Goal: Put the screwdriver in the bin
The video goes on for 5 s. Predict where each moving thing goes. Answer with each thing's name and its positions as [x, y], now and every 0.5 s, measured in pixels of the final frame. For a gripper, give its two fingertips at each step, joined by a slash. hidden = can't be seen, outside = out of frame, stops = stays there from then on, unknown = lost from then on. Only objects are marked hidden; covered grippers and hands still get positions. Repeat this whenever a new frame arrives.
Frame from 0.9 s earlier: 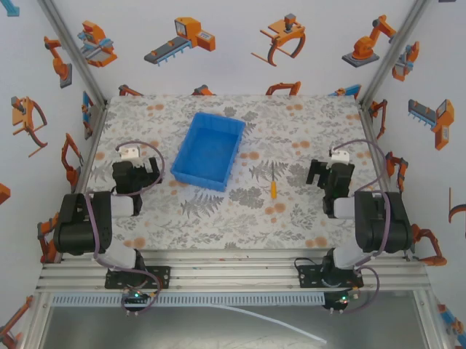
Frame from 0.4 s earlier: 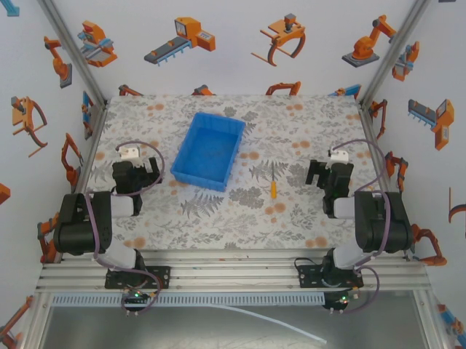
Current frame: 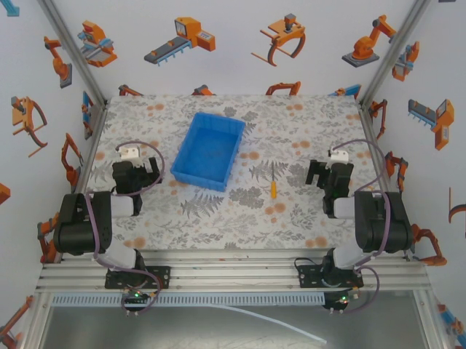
screwdriver with orange handle: [273, 181] [273, 181] [273, 181] [273, 181] [273, 181] [273, 181] [273, 181] [272, 181] [272, 177] [269, 157] [240, 141]
left gripper: [159, 182]/[127, 187] [159, 182]/[127, 187] [156, 169]/[123, 174] [154, 164]/[118, 166] [155, 168]/[116, 169] [157, 170]/[118, 171] stops
right gripper: [309, 183]/[341, 188] [309, 183]/[341, 188] [312, 178]/[346, 183] [307, 166]/[343, 173] [277, 179]/[313, 183] [267, 186]/[298, 188] [264, 188]/[289, 189] [267, 189]/[278, 189] [267, 185]/[277, 185] [266, 168]/[276, 168] [238, 153]/[247, 152]

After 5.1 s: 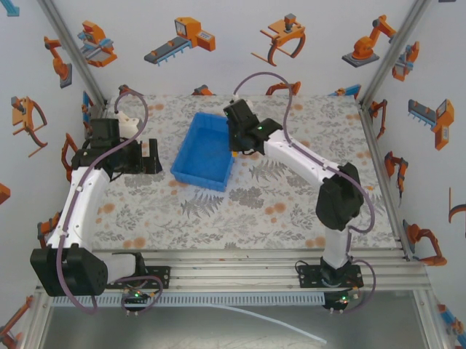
screwdriver with orange handle: [233, 138] [211, 145] [207, 151] [205, 154] stops
left gripper: [158, 172]/[119, 173] [158, 172]/[119, 173] [157, 172]/[119, 173] [157, 172]/[118, 173] [156, 172]/[117, 173] [154, 172]/[116, 173] [154, 172]/[117, 173] [157, 177]/[120, 180] [152, 177]/[119, 182] [156, 184]/[124, 189] [157, 182]/[126, 188]
right gripper: [231, 150]/[240, 149] [209, 154]/[218, 153] [205, 159]/[213, 159] [203, 156]/[217, 155] [202, 148]/[226, 146] [203, 135]/[237, 132] [251, 149]/[288, 148] [298, 169]/[334, 175] [313, 180]/[349, 186] [311, 182]/[346, 188] [310, 182]/[345, 188]

